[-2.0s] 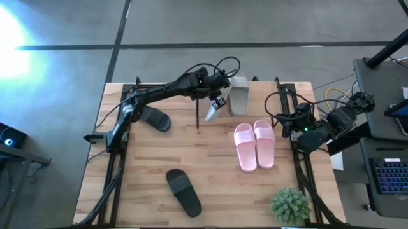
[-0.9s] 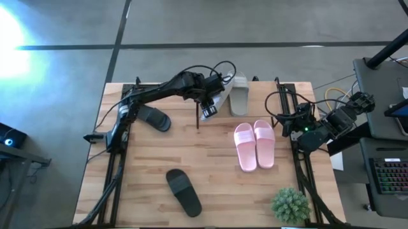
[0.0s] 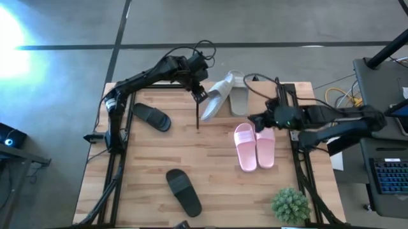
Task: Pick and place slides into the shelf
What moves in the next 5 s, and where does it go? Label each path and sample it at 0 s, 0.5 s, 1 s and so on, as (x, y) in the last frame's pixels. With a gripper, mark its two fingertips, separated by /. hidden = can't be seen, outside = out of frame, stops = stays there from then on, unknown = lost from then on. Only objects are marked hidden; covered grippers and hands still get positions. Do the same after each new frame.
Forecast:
robot's left gripper: (198, 89)/(201, 93) (197, 85)/(200, 89) (201, 81)/(203, 85) (201, 81)/(203, 84) (201, 82)/(203, 85) (203, 82)/(205, 85) (204, 86)/(206, 89) stops
robot's right gripper: (248, 117)/(250, 116) (237, 97)/(239, 97) (231, 90)/(233, 90) (231, 89)/(231, 89) (228, 85)/(228, 85) (240, 78)/(240, 78) (237, 82)/(237, 82) (230, 84)/(230, 84) (227, 83)/(227, 83) stops

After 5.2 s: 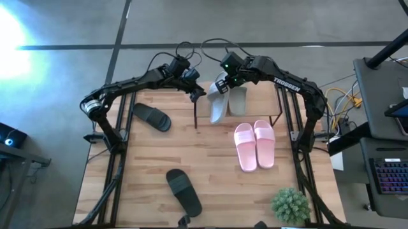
white slide sandal: (219, 98) (215, 98) (212, 99) stops
robot's left gripper: (204, 90)/(206, 94) (207, 92)/(209, 95) (205, 89)/(207, 94) (203, 89)/(205, 95) (207, 84)/(209, 89) (209, 88)/(209, 88) (202, 87)/(202, 87) (204, 87)/(204, 87) (204, 86)/(207, 92) (198, 87)/(202, 95) (187, 86)/(193, 93)
robot's right gripper: (228, 82)/(228, 82) (225, 84)/(225, 84) (226, 84)/(226, 84) (225, 85)/(226, 84) (225, 87)/(229, 84) (226, 87)/(230, 84) (226, 86)/(230, 83) (217, 88)/(220, 87) (218, 90)/(219, 89) (221, 94)/(222, 93) (221, 99)/(222, 98)

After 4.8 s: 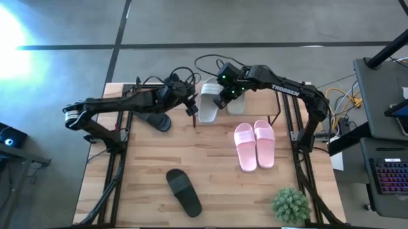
robot's left gripper: (192, 85)/(197, 93) (186, 85)/(191, 93) (185, 87)/(190, 95) (188, 91)/(193, 98) (198, 121)/(199, 128) (201, 130)/(201, 130) (209, 128)/(209, 128) (214, 122)/(214, 122) (215, 117)/(215, 117) (195, 105)/(195, 105) (186, 103)/(186, 103)
robot's right gripper: (222, 99)/(223, 98) (220, 95)/(221, 94) (220, 95)/(221, 95) (223, 99)/(224, 98) (227, 98)/(228, 97) (228, 96)/(229, 95) (230, 97)/(231, 96) (234, 93)/(235, 92) (254, 93)/(255, 92) (254, 94)/(254, 94) (246, 94)/(246, 94)

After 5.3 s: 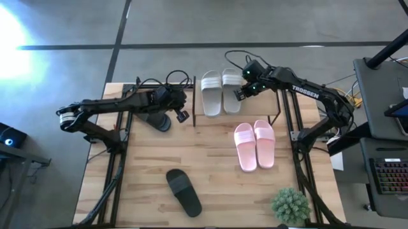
robot's right gripper: (243, 93)/(243, 93) (248, 95)/(248, 95) (248, 74)/(248, 74) (235, 67)/(235, 67) (226, 73)/(226, 73) (223, 78)/(223, 78) (239, 69)/(239, 69) (248, 86)/(248, 86) (238, 86)/(238, 86) (249, 89)/(249, 89) (246, 99)/(246, 99)

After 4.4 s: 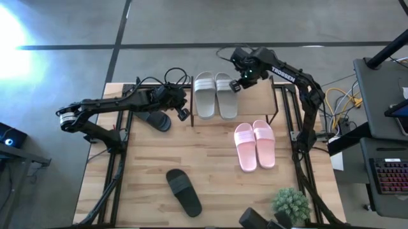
robot's left gripper: (187, 100)/(187, 100) (187, 100)/(187, 100) (187, 100)/(187, 100) (187, 101)/(187, 101) (180, 107)/(180, 107) (179, 118)/(180, 119) (173, 120)/(175, 126) (162, 146)/(162, 147) (169, 173)/(169, 173) (171, 172)/(173, 175) (176, 180)/(178, 183)
robot's right gripper: (244, 88)/(244, 88) (249, 97)/(249, 97) (240, 103)/(240, 103) (236, 103)/(236, 103) (245, 101)/(245, 101) (253, 104)/(253, 103) (262, 123)/(265, 121) (248, 130)/(250, 128) (245, 143)/(248, 141) (253, 152)/(255, 148) (261, 145)/(264, 142)

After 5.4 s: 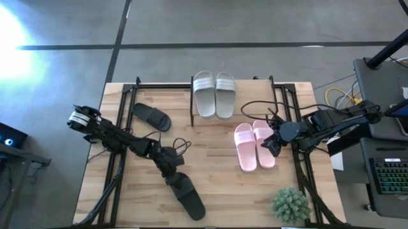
black slide sandal: (187, 195) (191, 196) (205, 176) (217, 156) (221, 149) (220, 150) (219, 151) (221, 151) (224, 152) stops
robot's left gripper: (179, 186)/(180, 189) (183, 191)/(183, 191) (200, 161)/(200, 161) (214, 142)/(214, 142) (209, 137)/(210, 140) (200, 139)/(202, 145) (199, 146)/(199, 146) (201, 143)/(201, 143) (214, 141)/(214, 141) (194, 135)/(194, 135) (158, 116)/(165, 119)

